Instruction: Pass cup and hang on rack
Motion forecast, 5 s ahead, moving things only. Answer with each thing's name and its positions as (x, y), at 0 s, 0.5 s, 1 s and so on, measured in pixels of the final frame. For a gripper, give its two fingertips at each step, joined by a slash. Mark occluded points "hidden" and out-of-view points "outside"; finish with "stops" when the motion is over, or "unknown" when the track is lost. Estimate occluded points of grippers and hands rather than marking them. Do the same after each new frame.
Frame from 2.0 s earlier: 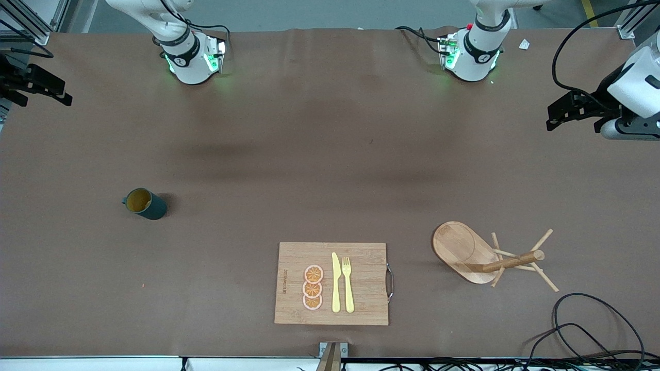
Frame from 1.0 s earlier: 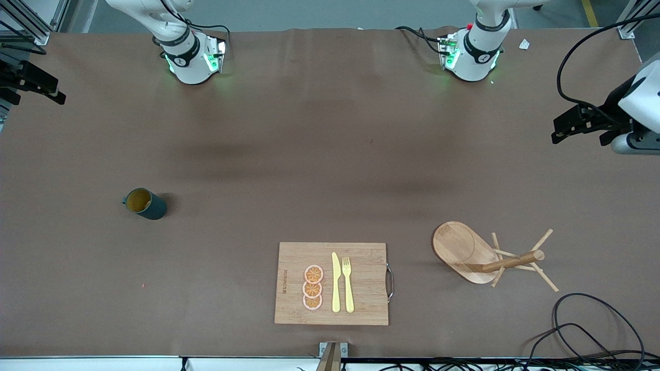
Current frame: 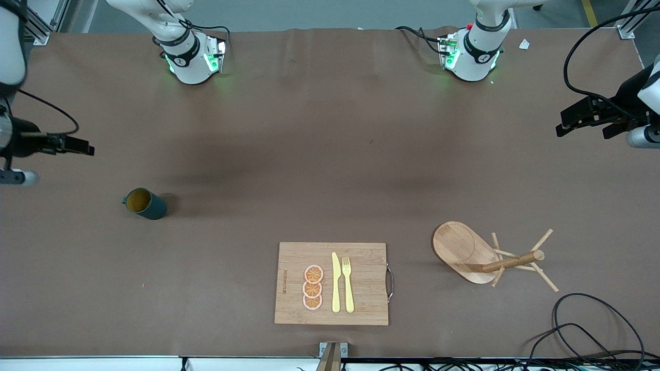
dark teal mug: (145, 204) (145, 204) (145, 204) (145, 204) (147, 203) (176, 195) (258, 177) (307, 165) (330, 167) (335, 167) (335, 167)
robot's right gripper: (57, 151)/(92, 152) (100, 195)/(128, 182) (109, 220)/(130, 199) (122, 223)/(136, 207) (133, 213)/(134, 212) (160, 201)/(161, 201) (246, 179)/(247, 179) (295, 167)/(297, 167) (319, 168)/(320, 168) (321, 169)/(326, 169) (315, 171)/(338, 169)

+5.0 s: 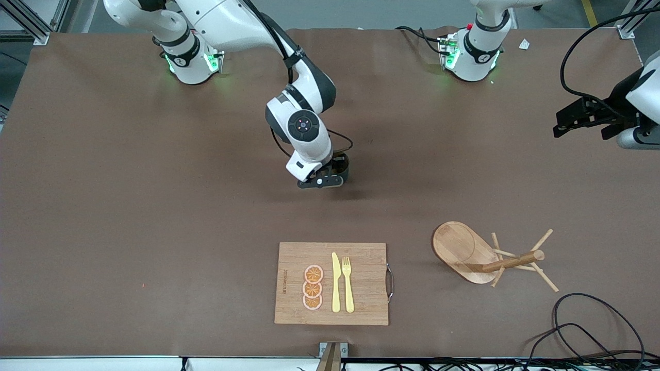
robot's left gripper: (556, 134)/(600, 136) (540, 139)/(583, 143) (508, 142)/(551, 146) (433, 133)/(474, 131) (378, 129)/(415, 122) (336, 130)/(366, 115) (318, 135)/(339, 116) (311, 150)/(330, 131) (313, 159)/(332, 142) (316, 162)/(334, 147) (318, 164)/(333, 151)
robot's right gripper: (315, 171)/(337, 169) (300, 167)/(329, 164) (202, 187)/(235, 189) (126, 186)/(161, 189) (67, 179)/(103, 180) (56, 179)/(93, 179) (47, 175)/(86, 175) (52, 170)/(91, 169) (54, 162)/(93, 163) (48, 146)/(88, 147) (40, 125)/(81, 126)

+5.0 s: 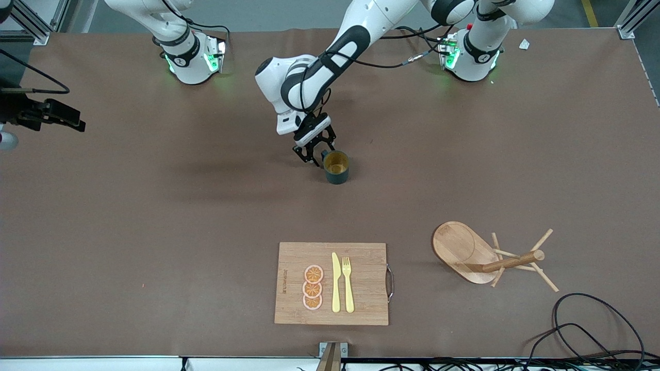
dark teal mug: (335, 167) (335, 167) (334, 167) (338, 170) (356, 174) (392, 185) (421, 195) (449, 207) (473, 218) (482, 230) (475, 243)
robot's left gripper: (318, 164)/(333, 151) (322, 163)/(330, 156) (324, 162)/(328, 159) (318, 163)/(323, 160) (335, 166)/(340, 161) (370, 177)/(375, 170) (402, 187)/(405, 179) (436, 200)/(437, 191) (467, 207)/(467, 198) (477, 218)/(477, 212) (482, 238)/(481, 230)
robot's right gripper: (41, 126)/(82, 127) (30, 110)/(73, 110) (27, 102)/(70, 103) (26, 103)/(69, 103) (22, 108)/(66, 108) stops

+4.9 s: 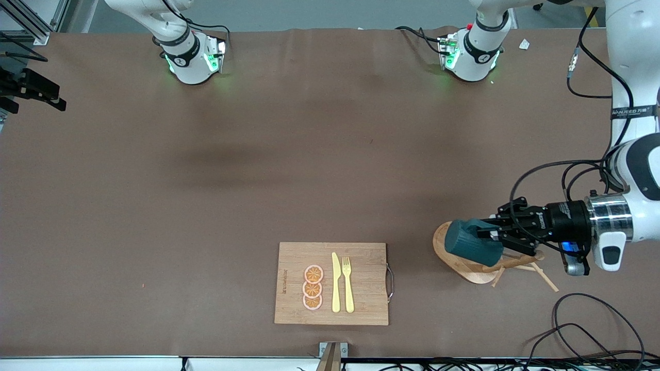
dark teal mug: (474, 242) (477, 245) (479, 247) (482, 248) (487, 249) (491, 249) stops
robot's left gripper: (477, 232)/(476, 225) (489, 246)/(487, 238) (487, 245)/(485, 237) (493, 243)/(491, 235) (496, 244)/(494, 236) (504, 247)/(502, 238) stops

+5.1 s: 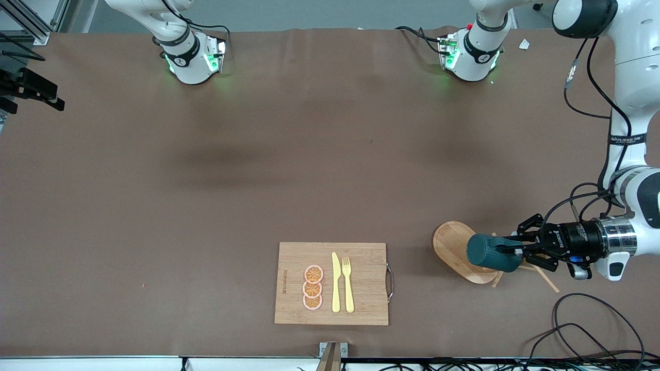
robot's left gripper: (503, 250)/(501, 242) (504, 254)/(500, 237) (507, 263)/(499, 229) (509, 255)/(503, 222) (519, 217)/(522, 188) (493, 190)/(518, 174) (531, 187)/(571, 183) (567, 160)/(613, 158) (567, 125)/(611, 122) (559, 117)/(602, 114) (555, 117)/(599, 115)

